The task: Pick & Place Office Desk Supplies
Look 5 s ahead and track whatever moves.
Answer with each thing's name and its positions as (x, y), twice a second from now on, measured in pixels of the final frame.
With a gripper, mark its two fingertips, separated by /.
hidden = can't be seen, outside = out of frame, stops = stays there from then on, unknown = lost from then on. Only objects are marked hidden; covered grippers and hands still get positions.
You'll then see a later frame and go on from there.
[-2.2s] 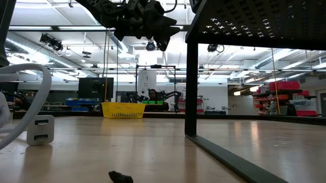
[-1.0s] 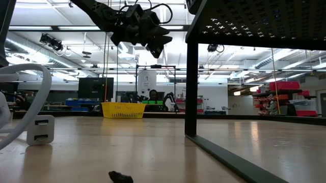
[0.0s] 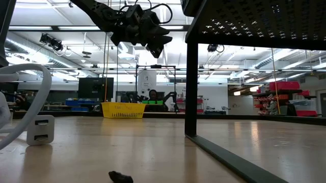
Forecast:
shiny metal stand with round base: hidden hidden hidden hidden hidden (4, 159) (10, 159) (16, 159) (21, 159) (27, 159) (28, 159)
white power adapter with cable: (14, 104) (14, 104) (14, 104) (14, 104) (14, 104) (24, 108) (27, 110) (28, 111) (29, 112) stops
robot's left gripper: (172, 37)/(168, 31) (161, 62)/(161, 58) (125, 89)/(127, 89) (122, 102)/(126, 102) (124, 106)/(127, 106) (129, 99)/(131, 101) (129, 103)/(131, 105) (134, 102)/(135, 104) stops
robot's right gripper: outside outside outside (300, 14)/(282, 17) (272, 4)/(261, 7) (270, 7)/(259, 8) (270, 7)/(259, 8) (271, 7)/(259, 8) (271, 7)/(259, 9) stops

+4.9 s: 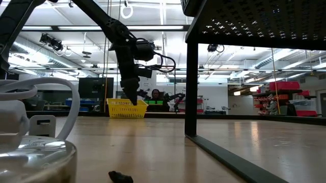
yellow plastic basket: (127, 108) (127, 108) (132, 110) (141, 93) (150, 76) (156, 58) (163, 41) (166, 35) (167, 34) stops
shiny metal stand with round base: (28, 159) (28, 159) (38, 116) (41, 112) (44, 109) stops
white power adapter with cable: (31, 114) (31, 114) (55, 89) (56, 101) (57, 113) stops
small white wall charger: (42, 130) (42, 130) hidden hidden (55, 129) stops
robot's left gripper: (135, 103)/(135, 104) (133, 109)/(133, 112) (138, 110)/(137, 110) (146, 99)/(145, 99) (147, 75)/(146, 75) (153, 46)/(152, 46) (153, 33)/(153, 33) (154, 31)/(153, 31) (156, 30)/(156, 30) (158, 29)/(157, 29) (160, 27)/(159, 27)
robot's right gripper: (273, 7)/(261, 9) (273, 7)/(261, 9) (277, 6)/(263, 9) (279, 6)/(264, 9) outside/(259, 2) (239, 1)/(224, 0) (221, 2)/outside (201, 15)/(188, 12) (195, 25)/(183, 23) (190, 27)/(187, 26) (192, 29)/(192, 29)

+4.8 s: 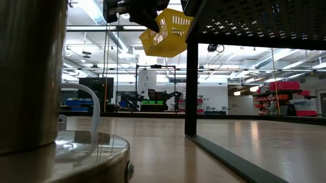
yellow plastic basket: (169, 34) (171, 32) (187, 32) hidden hidden hidden hidden hidden hidden hidden hidden
black plastic basket: (194, 6) (194, 6) (194, 6) (194, 6) (194, 6) (194, 6) (194, 6) (194, 6) (190, 7) (187, 8) (187, 8)
robot's left gripper: (159, 28)/(158, 28) (163, 23)/(158, 24) (149, 3)/(140, 3) (141, 3)/(133, 2) (141, 3)/(133, 2) (141, 4)/(133, 2) (142, 4)/(134, 2) (143, 8)/(136, 6) (143, 9)/(136, 7) (143, 9)/(137, 7) (146, 6)/(140, 4)
robot's right gripper: (190, 28)/(189, 28) (195, 31)/(195, 31) (204, 34)/(204, 34) (246, 13)/(246, 13) outside outside outside outside outside outside outside

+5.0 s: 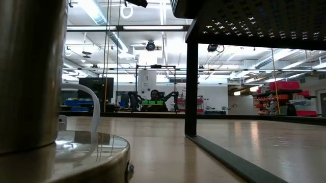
robot's left gripper: (146, 6)/(140, 4) outside outside outside outside (119, 8)/(115, 0) outside (122, 6)/outside (131, 7)/(125, 1) stops
robot's right gripper: outside outside outside outside outside outside outside outside outside outside (272, 34)/(265, 38)

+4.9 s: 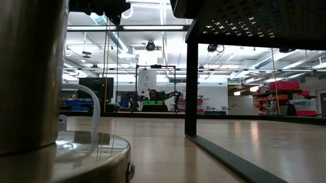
robot's left gripper: (131, 6)/outside (132, 9)/(128, 3) (131, 6)/outside outside (134, 15)/(132, 9) outside outside (82, 28)/(71, 21) (87, 41)/(80, 35) (80, 38)/(72, 33) (84, 43)/(78, 37)
robot's right gripper: (282, 21)/(273, 26) (276, 39)/(267, 43) (273, 41)/(265, 44) stops

